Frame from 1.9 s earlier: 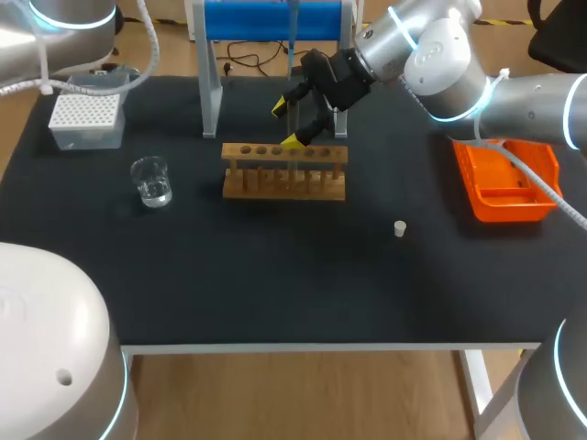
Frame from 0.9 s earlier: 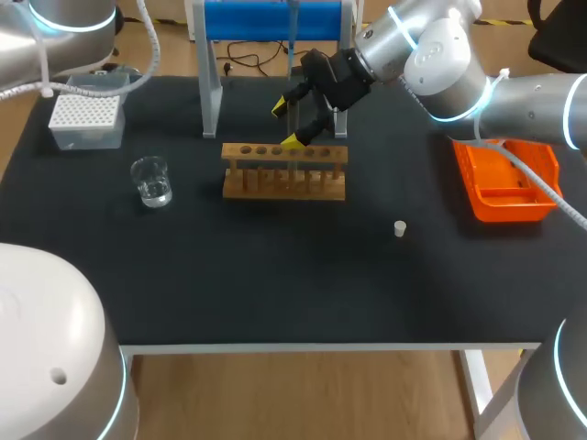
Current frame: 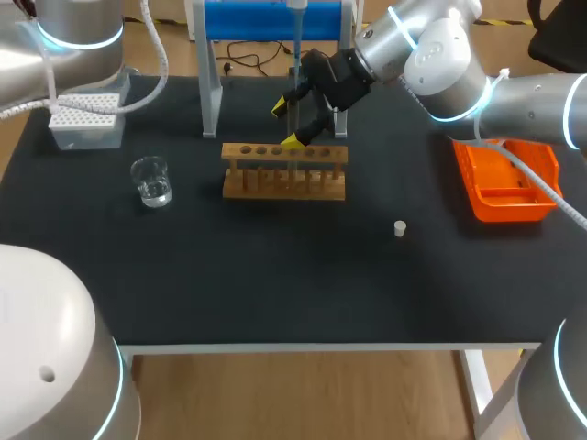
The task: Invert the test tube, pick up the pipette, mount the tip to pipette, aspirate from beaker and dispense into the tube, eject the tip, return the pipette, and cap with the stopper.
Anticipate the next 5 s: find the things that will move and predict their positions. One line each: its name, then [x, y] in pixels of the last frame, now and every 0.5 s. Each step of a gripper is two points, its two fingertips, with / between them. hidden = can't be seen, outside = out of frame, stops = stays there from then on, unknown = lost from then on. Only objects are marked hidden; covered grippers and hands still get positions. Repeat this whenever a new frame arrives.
white and blue pipette with blue tip: [296, 0] [292, 2] [291, 4] [288, 8] [285, 5] [288, 3] [292, 5] [293, 7] [288, 11] [289, 14] [290, 17]

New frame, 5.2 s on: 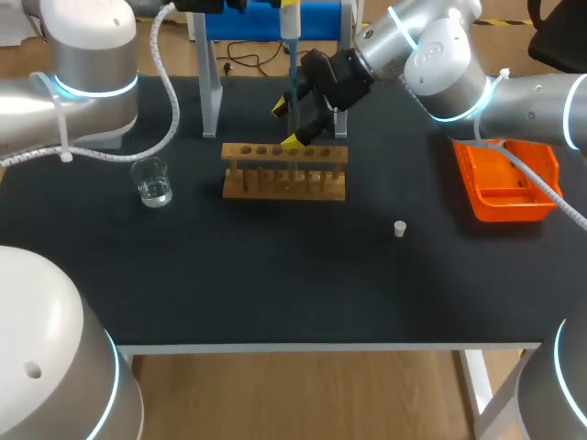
white and blue pipette with blue tip: [290, 18] [290, 25] [289, 30] [289, 35] [289, 38] [290, 41] stops
robot's left gripper: outside outside outside/[299, 5] [295, 3]/[299, 10] [297, 8]/[301, 14] [296, 12]/[300, 18] stops
robot's right gripper: [280, 147]/[272, 119] [280, 147]/[272, 119] [280, 147]/[272, 119] [280, 147]/[272, 119] [280, 147]/[272, 119] [280, 147]/[272, 119] [280, 147]/[272, 119] [280, 147]/[272, 119] [281, 145]/[272, 117] [295, 133]/[285, 104] [326, 111]/[317, 79]

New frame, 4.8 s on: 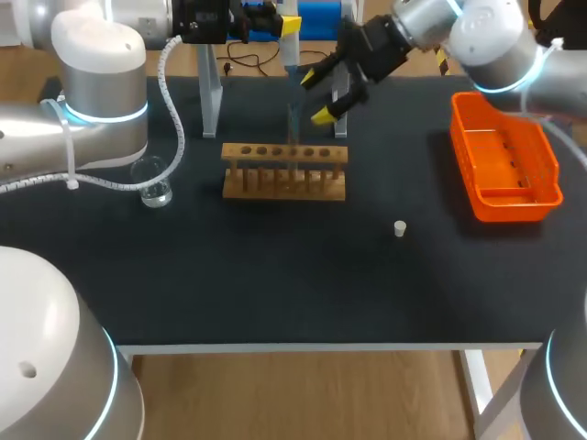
robot's right gripper: [311, 121]/[301, 91] [349, 92]/[342, 58] [362, 28]/outside outside outside outside outside outside stops

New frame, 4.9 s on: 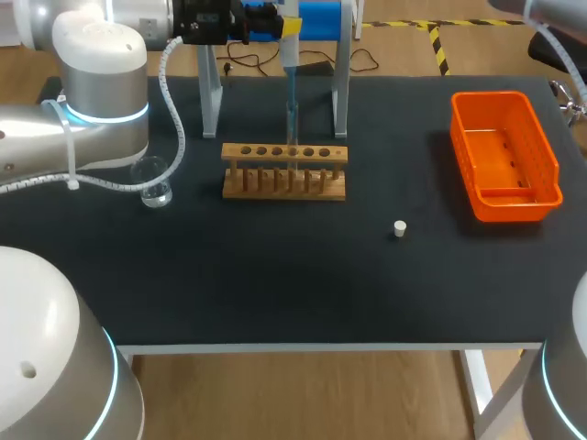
robot's right gripper: outside outside outside outside outside outside [343, 13]/outside [356, 103]/[343, 66] [323, 132]/[315, 101] [301, 139]/[292, 109] [293, 147]/[285, 117]

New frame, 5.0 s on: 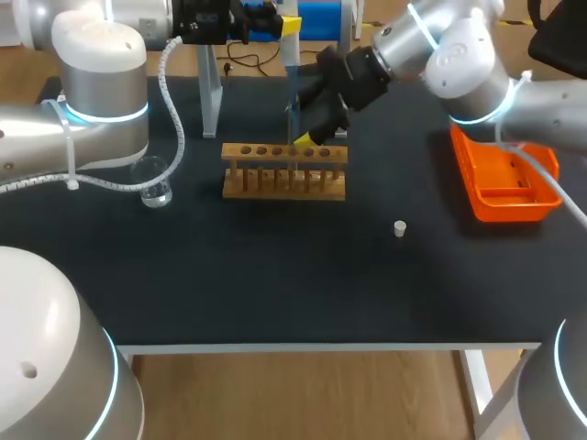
white and blue pipette with blue tip: [290, 46] [290, 46] [290, 46] [290, 46] [291, 44] [293, 40] [293, 34] [293, 26] [293, 15] [293, 5] [276, 38]
robot's left gripper: [296, 14]/[300, 21] [296, 14]/[300, 21] [296, 14]/[300, 21] [296, 14]/[300, 21] [296, 13]/[301, 19] [299, 7]/[304, 14] [301, 0]/[306, 7] outside outside outside outside
robot's right gripper: [293, 147]/[285, 117] [285, 156]/[277, 127] stops

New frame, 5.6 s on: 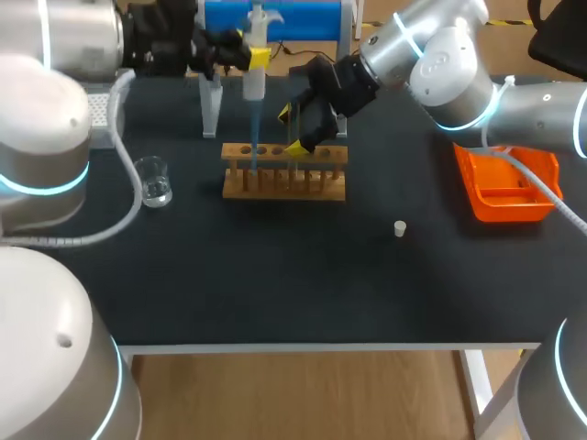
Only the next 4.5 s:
white and blue pipette with blue tip: [256, 78] [268, 125] [281, 136] [292, 132] [297, 134] stops
robot's left gripper: [263, 43]/[269, 51] [276, 93]/[280, 104] [289, 106]/[292, 116] [306, 102]/[309, 113] [307, 104]/[309, 114] [310, 108]/[312, 119] stops
robot's right gripper: [285, 153]/[278, 124] [285, 153]/[278, 124] [285, 153]/[278, 124] [285, 153]/[278, 124] [285, 153]/[278, 124] [285, 153]/[278, 124] [285, 153]/[278, 124] [309, 151]/[300, 121] [354, 154]/[341, 120] [368, 165]/[353, 125]

